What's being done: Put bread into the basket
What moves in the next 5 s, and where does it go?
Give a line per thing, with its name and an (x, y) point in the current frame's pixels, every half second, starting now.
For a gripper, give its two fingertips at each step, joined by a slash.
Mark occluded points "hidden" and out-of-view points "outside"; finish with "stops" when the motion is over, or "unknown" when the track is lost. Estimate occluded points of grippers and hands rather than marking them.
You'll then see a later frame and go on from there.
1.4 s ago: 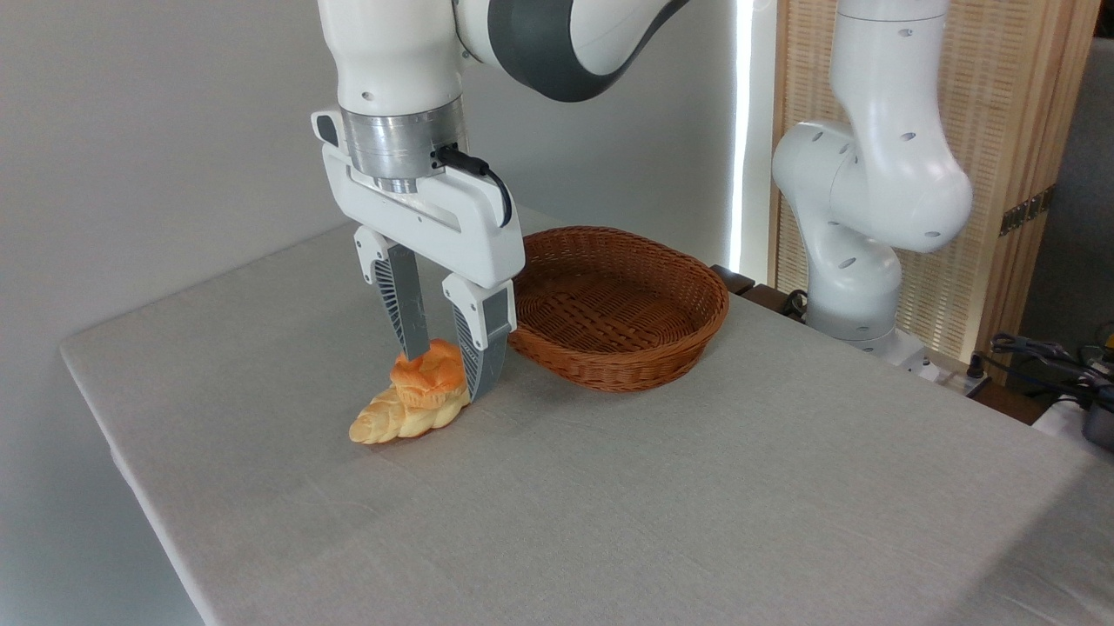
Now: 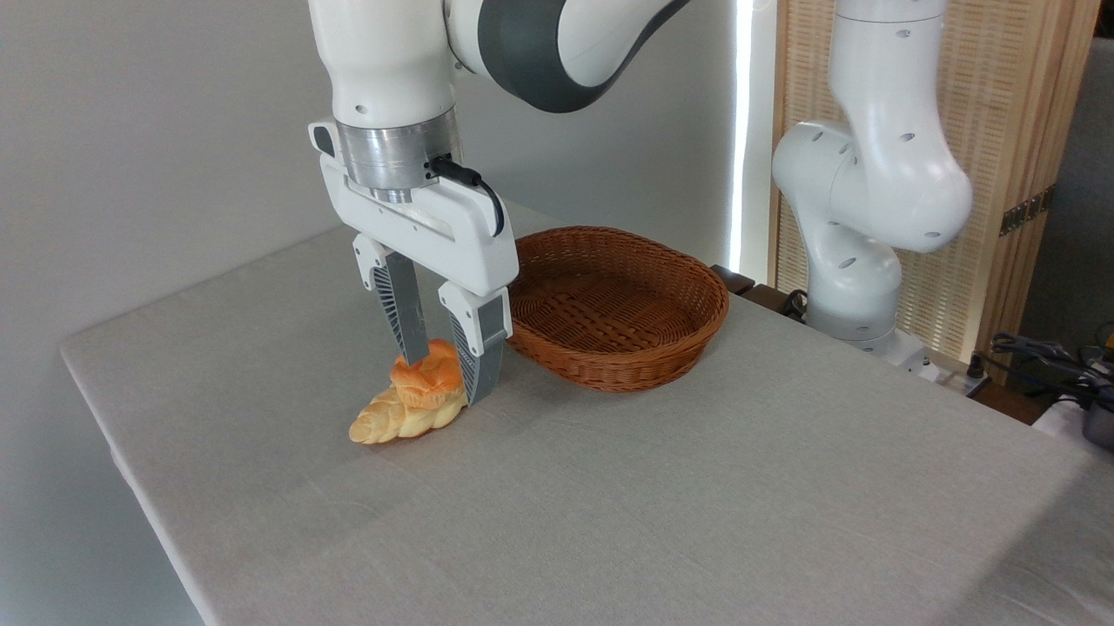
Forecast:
round orange bread roll: (430, 374) (430, 374) (429, 373) (424, 372) (431, 375) (434, 377) (434, 375) (426, 365) (459, 314) (503, 267) (536, 253)
white gripper with gray fingers: (414, 365)/(472, 405) (414, 365)/(472, 405) (410, 361)/(467, 402) (393, 345)/(446, 387) (393, 344)/(437, 383) (409, 365)/(445, 399) (413, 371)/(442, 400) (408, 363)/(430, 386) (442, 311)/(463, 332) (486, 265)/(507, 284) (518, 254)/(542, 272)

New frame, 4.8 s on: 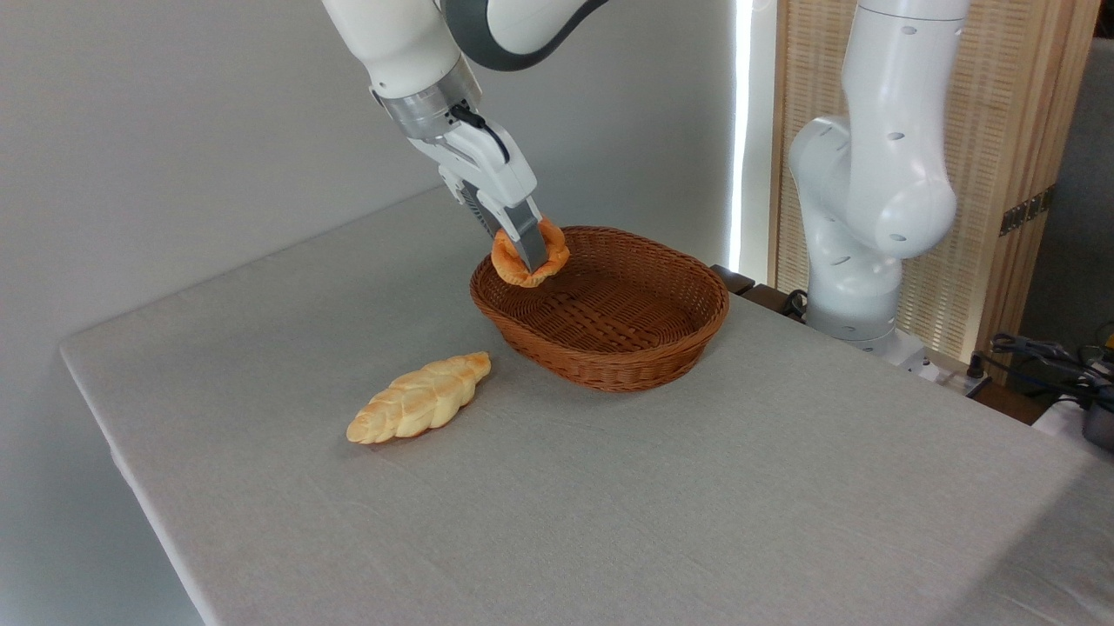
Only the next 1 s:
round orange bread roll: (529, 252) (540, 255) (552, 274)

